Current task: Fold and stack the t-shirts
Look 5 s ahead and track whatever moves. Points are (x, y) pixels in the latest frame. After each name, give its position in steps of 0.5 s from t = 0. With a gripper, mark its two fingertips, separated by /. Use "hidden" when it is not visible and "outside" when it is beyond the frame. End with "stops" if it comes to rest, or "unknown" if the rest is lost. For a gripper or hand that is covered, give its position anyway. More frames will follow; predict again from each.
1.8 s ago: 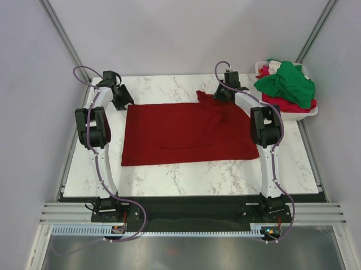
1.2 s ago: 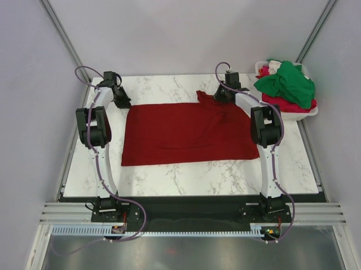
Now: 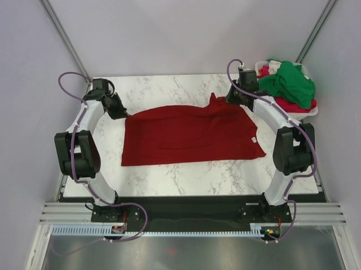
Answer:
dark red t-shirt: (191, 134) (193, 141) (193, 142) (192, 142) (190, 140) (187, 137) stops
robot's left gripper: (128, 115)/(128, 115) (126, 126)/(126, 126) (114, 139)/(123, 134) (123, 130)/(131, 126) (139, 142)/(144, 140) (173, 180)/(184, 180) (177, 156)/(191, 154) (155, 168)/(166, 166) (148, 187)/(159, 184) (157, 185)/(162, 184) (162, 188)/(162, 188)
robot's right gripper: (226, 99)/(227, 100) (234, 112)/(235, 112) (247, 130)/(262, 136) (242, 133)/(257, 140) (225, 120)/(238, 126) (185, 86)/(196, 91) (195, 72)/(208, 76) (206, 156)/(222, 159) (199, 198)/(214, 198) (193, 196)/(209, 197) (195, 193)/(205, 195)

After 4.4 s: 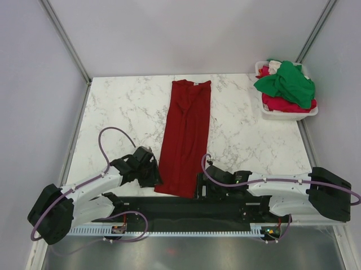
dark red t-shirt: (186, 139) (186, 140) (186, 140) (186, 140) (187, 142) (187, 143) (188, 128) (188, 124) stops
robot's left gripper: (155, 185)/(162, 183) (162, 188)/(162, 188) (162, 188)/(162, 188) (162, 189)/(162, 189) (164, 191)/(164, 191) (168, 194)/(168, 194) (172, 153)/(172, 153) (172, 134)/(172, 134) (162, 122)/(175, 120) (155, 139)/(169, 137) (162, 157)/(174, 154)
robot's right gripper: (193, 197)/(209, 197) (195, 193)/(206, 195) (193, 194)/(201, 196) (194, 199)/(204, 200) (203, 198)/(203, 198) (208, 191)/(208, 191) (209, 150)/(209, 150) (210, 128)/(210, 128) (204, 114)/(216, 116) (209, 131)/(222, 133) (206, 152)/(215, 155)

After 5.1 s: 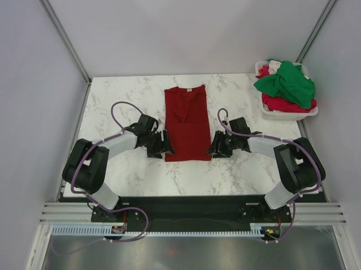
dark red t-shirt: (188, 124) (188, 129) (188, 134) (188, 138) (188, 131) (188, 129) (188, 129) (187, 132) (187, 132) (184, 132) (178, 133)
robot's left gripper: (162, 157)/(174, 153) (170, 160)/(170, 160) (167, 170)/(167, 170) (164, 155)/(164, 155) (166, 128)/(166, 128) (158, 103)/(170, 97) (163, 114)/(170, 112) (170, 150)/(172, 149) (170, 150)/(172, 149) (167, 149)/(173, 147) (144, 123)/(159, 117)
robot's right gripper: (206, 154)/(213, 156) (209, 155)/(209, 156) (213, 163)/(213, 163) (216, 151)/(216, 151) (213, 128)/(213, 128) (205, 98)/(219, 103) (210, 111)/(223, 115) (210, 129)/(219, 132) (204, 119)/(216, 124) (199, 119)/(203, 121) (203, 112)/(217, 116)

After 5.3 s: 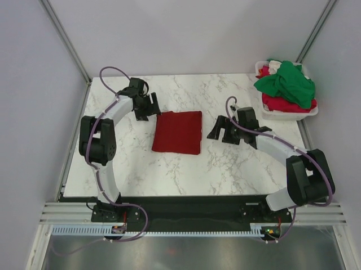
dark red t-shirt: (178, 133) (178, 133) (175, 129) (124, 93) (121, 93) (117, 92) (112, 92) (109, 94) (108, 94) stops
robot's left gripper: (149, 119)/(161, 115) (160, 123)/(165, 121) (161, 116)/(161, 116) (93, 88)/(109, 82) (131, 78)/(145, 74) (124, 103)/(134, 96) (112, 105)/(122, 98) (132, 94)/(143, 87) (132, 91)/(142, 84) (135, 90)/(143, 83) (128, 90)/(136, 81)
robot's right gripper: (208, 137)/(222, 140) (207, 146)/(220, 150) (207, 145)/(219, 149) (206, 146)/(218, 149) stops

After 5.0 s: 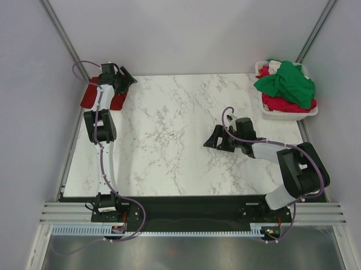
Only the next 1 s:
robot's left gripper: (128, 90)/(136, 82) (138, 72)/(149, 63) (131, 104)/(148, 101)
robot's right gripper: (204, 145)/(216, 148) (205, 145)/(218, 148) (230, 94)/(249, 93)

